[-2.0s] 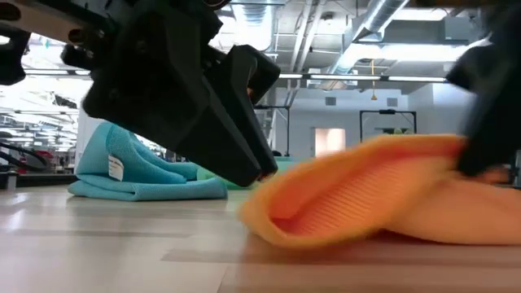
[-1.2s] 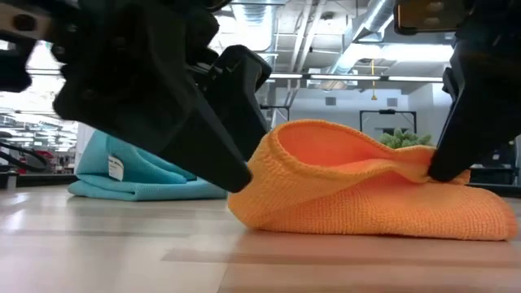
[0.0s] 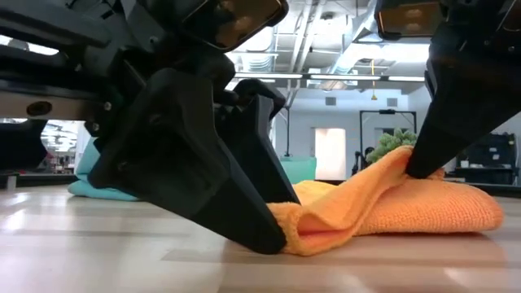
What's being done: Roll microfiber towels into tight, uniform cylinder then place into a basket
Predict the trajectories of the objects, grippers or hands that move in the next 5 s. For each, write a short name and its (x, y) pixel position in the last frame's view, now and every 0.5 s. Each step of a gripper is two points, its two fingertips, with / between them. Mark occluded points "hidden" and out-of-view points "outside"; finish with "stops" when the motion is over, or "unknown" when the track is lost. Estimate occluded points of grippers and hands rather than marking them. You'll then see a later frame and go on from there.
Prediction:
orange microfiber towel: (383, 205) (395, 194) (364, 110) (333, 136) (345, 170) (363, 193) (365, 187) (362, 182) (358, 187) (359, 194) (360, 196)
robot's left gripper: (303, 225)/(288, 246) (275, 167)/(274, 168) outside (256, 33)/(255, 33) (272, 104)/(272, 104) (266, 123)/(266, 123) (242, 120)/(242, 120) (238, 116)/(238, 116) (238, 118)/(237, 118) stops
robot's right gripper: (407, 173)/(407, 173) (478, 165)/(478, 165) outside (441, 58)/(440, 58) (412, 135)/(412, 135) (405, 158)/(405, 157) (386, 144)/(386, 144) (368, 131)/(368, 131) (357, 146)/(358, 145) (348, 154)/(354, 145) (407, 133)/(406, 120)

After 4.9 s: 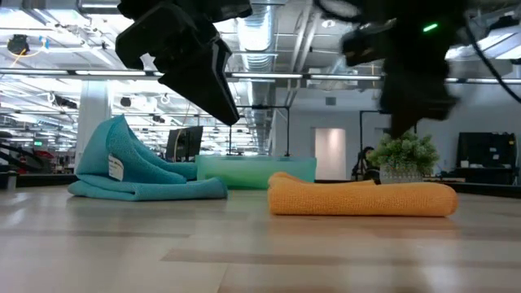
orange microfiber towel: (360, 196) (360, 196) (360, 196) (360, 196) (360, 198) (356, 199) (334, 203) (300, 189) (261, 192) (261, 200) (257, 199)
robot's left gripper: (237, 118)/(235, 121) (263, 118)/(258, 118) (280, 152)/(271, 159) (299, 141)/(287, 154) (301, 200)/(296, 222) (276, 227)/(277, 236) (247, 219)/(246, 219) (182, 208)/(181, 207) (159, 165)/(158, 164) (169, 203)/(169, 202) (175, 206)/(175, 204)
robot's right gripper: (389, 138)/(390, 125) (469, 118)/(456, 106) (459, 126)/(444, 115) (445, 211)/(423, 179) (429, 217)/(414, 193) (416, 217)/(409, 206) (434, 216)/(432, 214) (413, 142)/(411, 142) (364, 169)/(363, 168) (335, 199)/(334, 199) (331, 208)/(331, 208)

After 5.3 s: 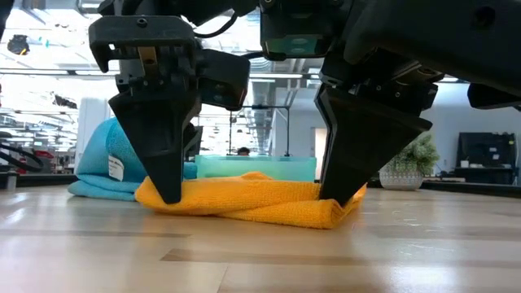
orange microfiber towel: (254, 199) (248, 198) (249, 198) (250, 198) (272, 194) (281, 196) (281, 199) (279, 198) (282, 196) stops
robot's left gripper: (173, 206)/(171, 201) (154, 181)/(142, 172) (147, 160)/(102, 167) (180, 202)/(150, 218) (205, 180)/(188, 198) (221, 185)/(212, 199) (217, 203)/(207, 213) (212, 208)/(202, 216) (211, 209)/(202, 217) (214, 208)/(208, 215) (221, 207)/(229, 206)
robot's right gripper: (331, 209)/(331, 208) (333, 210)/(332, 209) (337, 211)/(336, 210) (337, 212)/(336, 211) (337, 212)/(337, 212) (340, 214)/(340, 213) (341, 214)/(340, 212) (358, 196)/(355, 193) (395, 192)/(382, 180) (427, 64)/(411, 56) (390, 126)/(372, 108)

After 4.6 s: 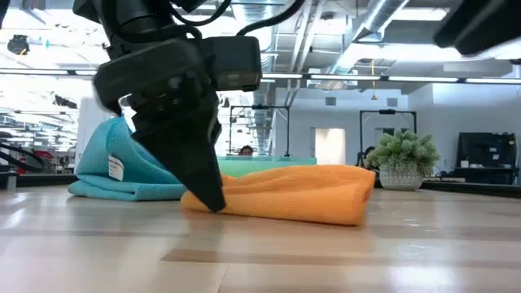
orange microfiber towel: (282, 195) (284, 195) (281, 197) (279, 199) (269, 195) (266, 193) (253, 196) (238, 200) (212, 190) (203, 200) (209, 205)
robot's left gripper: (218, 207)/(216, 212) (220, 207)/(229, 206) (220, 208)/(229, 206) (221, 206)/(226, 207) (219, 173)/(209, 178) (215, 142)/(193, 159) (213, 188)/(198, 206) (199, 213)/(189, 222) (71, 190)/(63, 186) (89, 201)/(87, 199) (116, 204)/(115, 202)
robot's right gripper: (435, 60)/(417, 51) (369, 137)/(351, 117) (350, 199)/(335, 175) (348, 222)/(339, 201) (339, 214)/(339, 213) (342, 218)/(341, 216) (341, 219)/(341, 217) (350, 218)/(348, 216) (378, 179)/(373, 179) (340, 200)/(338, 200) (330, 221)/(330, 222)

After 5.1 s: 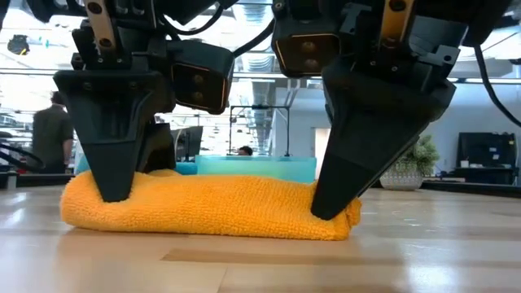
orange microfiber towel: (210, 205) (215, 203) (219, 201) (223, 199) (223, 199) (238, 206) (240, 207) (243, 200) (246, 193) (248, 186) (244, 191)
robot's left gripper: (120, 205)/(118, 202) (130, 212)/(117, 198) (141, 187)/(129, 178) (122, 137)/(95, 128) (157, 155)/(125, 158) (177, 192)/(161, 199) (168, 215)/(153, 221) (162, 220)/(155, 221) (164, 221)/(162, 220) (161, 223)/(163, 220) (161, 223)/(162, 220)
robot's right gripper: (328, 222)/(328, 222) (323, 223)/(324, 223) (323, 224)/(324, 224) (323, 224)/(324, 224) (322, 223)/(323, 224) (325, 224)/(326, 225) (327, 216)/(327, 217) (361, 107)/(357, 112) (419, 19)/(404, 24) (359, 106)/(344, 103) (330, 187)/(301, 161)

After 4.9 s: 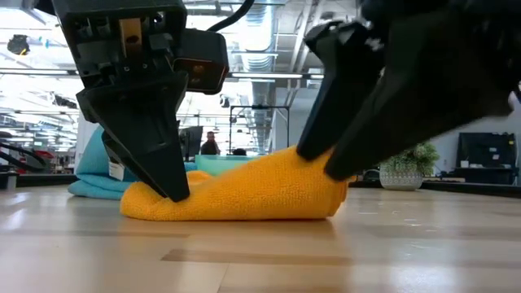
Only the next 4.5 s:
orange microfiber towel: (246, 189) (234, 198) (232, 199) (231, 197) (231, 195) (235, 195) (244, 195) (246, 195) (228, 195) (212, 195)
robot's left gripper: (161, 223)/(162, 220) (160, 223)/(162, 220) (162, 221)/(159, 220) (170, 193)/(158, 200) (155, 139)/(129, 151) (182, 189)/(168, 211) (180, 189)/(170, 209) (190, 191)/(177, 211) (171, 220)/(169, 222) (77, 186)/(74, 184)
robot's right gripper: (334, 174)/(304, 155) (324, 210)/(301, 179) (314, 230)/(304, 212) (309, 226)/(308, 223) (312, 228)/(311, 226) (315, 232)/(314, 229) (316, 233)/(315, 231) (317, 234)/(316, 232) (329, 235)/(327, 234) (404, 206)/(395, 209)

